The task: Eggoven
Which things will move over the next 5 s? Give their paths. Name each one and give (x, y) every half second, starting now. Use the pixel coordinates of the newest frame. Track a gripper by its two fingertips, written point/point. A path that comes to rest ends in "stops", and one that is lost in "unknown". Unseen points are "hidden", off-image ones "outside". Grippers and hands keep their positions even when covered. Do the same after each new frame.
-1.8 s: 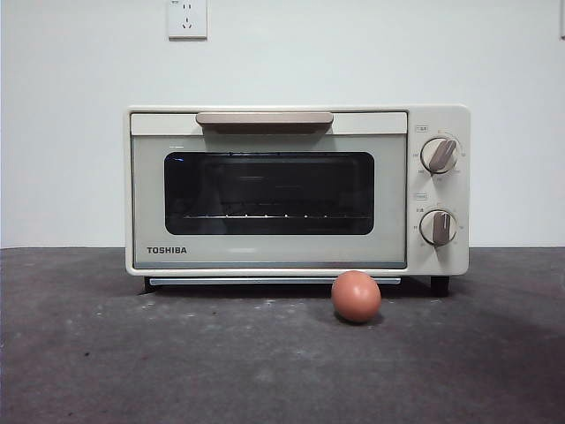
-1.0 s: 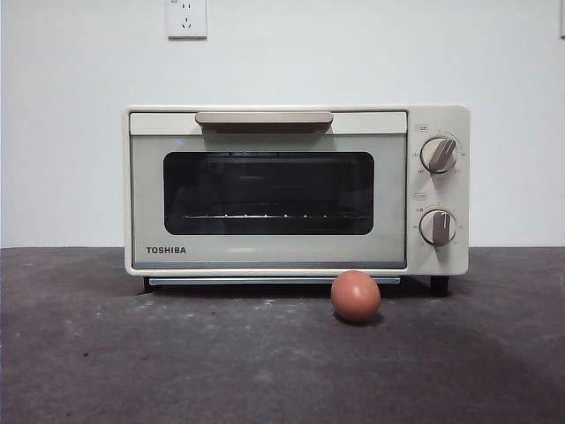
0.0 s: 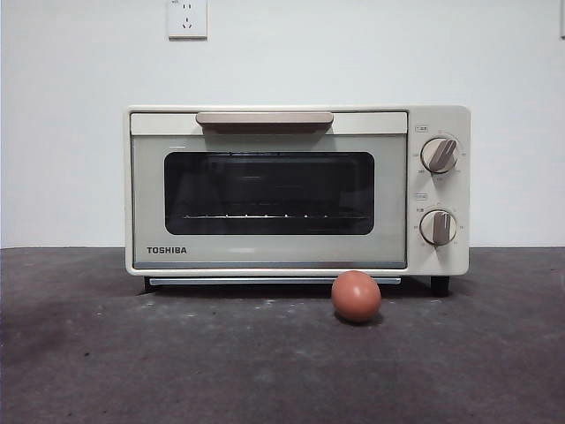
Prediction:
brown egg: (356, 296) (356, 296) (356, 296) (356, 296) (356, 296) (359, 296) (364, 297) (363, 212) (426, 1) hidden hidden
left gripper: outside outside outside outside outside outside outside outside (147, 4)/(145, 7) (209, 63)/(207, 68) (237, 99)/(235, 104)
right gripper: outside (477, 0)/(525, 12) (391, 128)/(452, 141) (324, 248)/(392, 255) (314, 295)/(384, 295) (326, 309)/(384, 303) (336, 310)/(387, 299) (334, 225)/(385, 216) outside outside outside

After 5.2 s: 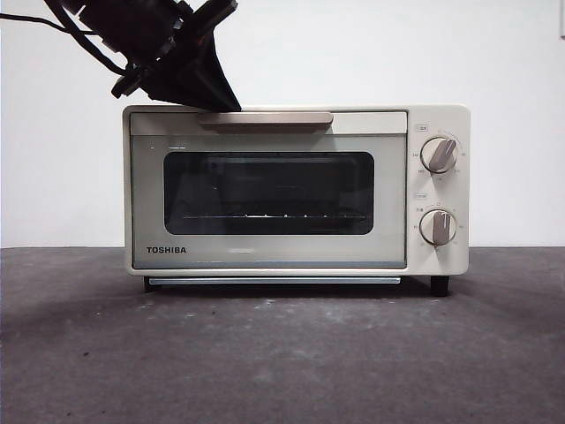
brown egg: hidden hidden hidden hidden (349, 54) (310, 158) (308, 195) (314, 202) (319, 207) stops
toaster oven door with glass window: (269, 190) (268, 190) (265, 209) (261, 292) stops
left gripper: (240, 108)/(237, 112) (256, 109)/(253, 115) (276, 143)/(271, 150) (264, 137)/(259, 144) (121, 18)/(117, 24) (42, 3)/(37, 9) (30, 5)/(22, 14) (28, 4)/(20, 12) (26, 3)/(19, 11) (28, 4)/(20, 13) (42, 47)/(34, 56)
right gripper: outside outside outside outside (312, 56)/(372, 68) (280, 160)/(329, 165) (281, 199)/(327, 204) (286, 211)/(332, 214) (284, 217)/(335, 218) (296, 176)/(341, 179) (299, 60)/(348, 74)

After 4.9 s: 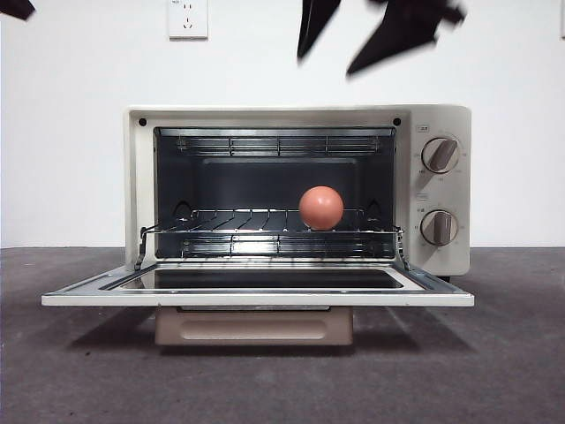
brown egg: (321, 208) (321, 208) (321, 208) (321, 198) (318, 195) stops
toaster oven door with glass window: (261, 289) (261, 289) (261, 289) (263, 254) (267, 211) (269, 190) stops
left gripper: (34, 10)/(26, 19) (71, 190)/(65, 199) (99, 297)/(93, 305) (119, 287)/(113, 296) (139, 218)/(135, 226) (145, 153)/(143, 159) (112, 109)/(108, 115) (53, 60)/(48, 69) (16, 29)/(11, 38) (11, 27)/(5, 37) (10, 25)/(4, 35)
right gripper: (299, 60)/(348, 74) outside outside outside outside outside outside outside (459, 10)/(472, 17) (451, 5)/(460, 9) (443, 0)/(449, 2)

